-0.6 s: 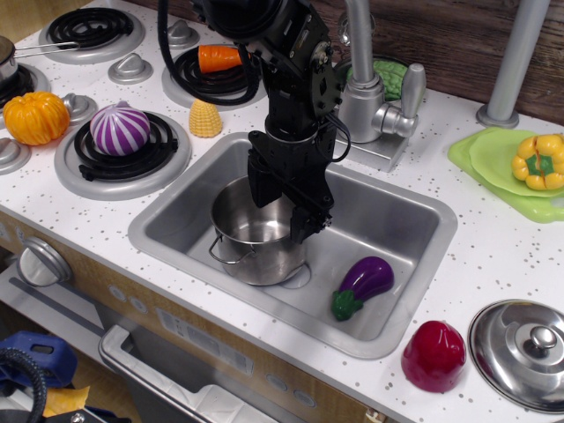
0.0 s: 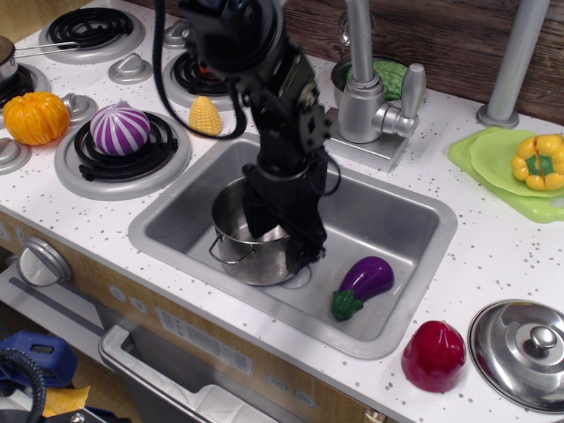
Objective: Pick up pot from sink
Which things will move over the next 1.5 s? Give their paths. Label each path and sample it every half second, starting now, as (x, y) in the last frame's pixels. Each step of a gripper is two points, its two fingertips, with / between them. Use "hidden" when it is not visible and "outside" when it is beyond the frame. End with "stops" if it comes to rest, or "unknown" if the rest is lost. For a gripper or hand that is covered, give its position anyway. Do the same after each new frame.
stainless steel pot: (260, 229) (259, 231) (247, 224) (257, 186)
black robot gripper: (256, 235)/(294, 271) (260, 264)/(281, 290) (266, 261)/(275, 272) (284, 222)/(294, 232)

